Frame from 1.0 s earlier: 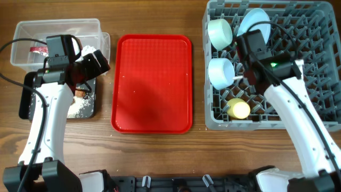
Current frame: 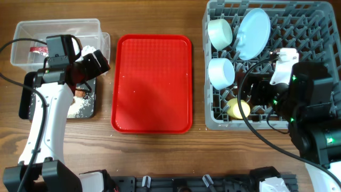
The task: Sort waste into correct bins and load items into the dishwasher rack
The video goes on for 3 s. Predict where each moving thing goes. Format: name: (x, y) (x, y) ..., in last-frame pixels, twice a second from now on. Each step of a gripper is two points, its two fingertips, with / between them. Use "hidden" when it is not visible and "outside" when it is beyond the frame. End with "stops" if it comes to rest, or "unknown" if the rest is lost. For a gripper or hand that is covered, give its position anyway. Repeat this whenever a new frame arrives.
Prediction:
robot's left gripper: (83, 73)/(106, 61) (83, 73)/(106, 61) (83, 73)/(106, 61) (80, 72)/(103, 60) (89, 98)/(114, 95) (91, 102)/(116, 101) (91, 102)/(116, 101)
robot's right gripper: (237, 74)/(268, 73) (237, 102)/(266, 97) stops

